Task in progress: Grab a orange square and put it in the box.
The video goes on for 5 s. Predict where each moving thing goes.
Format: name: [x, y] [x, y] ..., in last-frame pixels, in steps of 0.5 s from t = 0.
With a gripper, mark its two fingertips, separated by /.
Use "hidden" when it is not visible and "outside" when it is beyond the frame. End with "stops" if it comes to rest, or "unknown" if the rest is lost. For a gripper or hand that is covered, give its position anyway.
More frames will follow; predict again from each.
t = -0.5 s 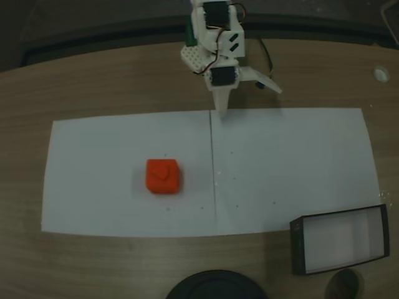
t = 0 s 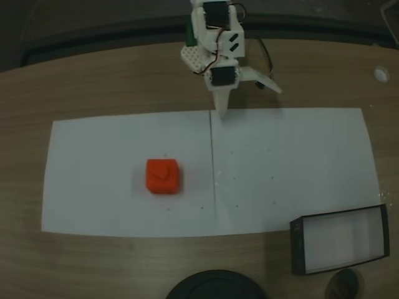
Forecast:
gripper: [224, 127]/[224, 127] [224, 127]/[224, 127] [224, 127]/[224, 127] [224, 127]/[224, 127] [224, 127]/[224, 127] [224, 127]/[224, 127] [224, 127]/[224, 127] [224, 127]/[224, 127] [246, 124]/[246, 124] [206, 128]/[205, 131] [173, 131]/[184, 125]

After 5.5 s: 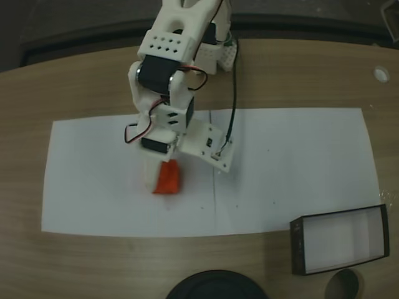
orange cube: [163, 176] [165, 173] [245, 193] [319, 205] [345, 220] [350, 229] [362, 234] stops
gripper: [160, 176]/[177, 144] [160, 187]/[168, 172] [250, 203]/[246, 189] [357, 200]/[343, 191] [371, 225]/[358, 215] [372, 226]/[357, 213] [346, 231]/[341, 225] outside outside outside outside

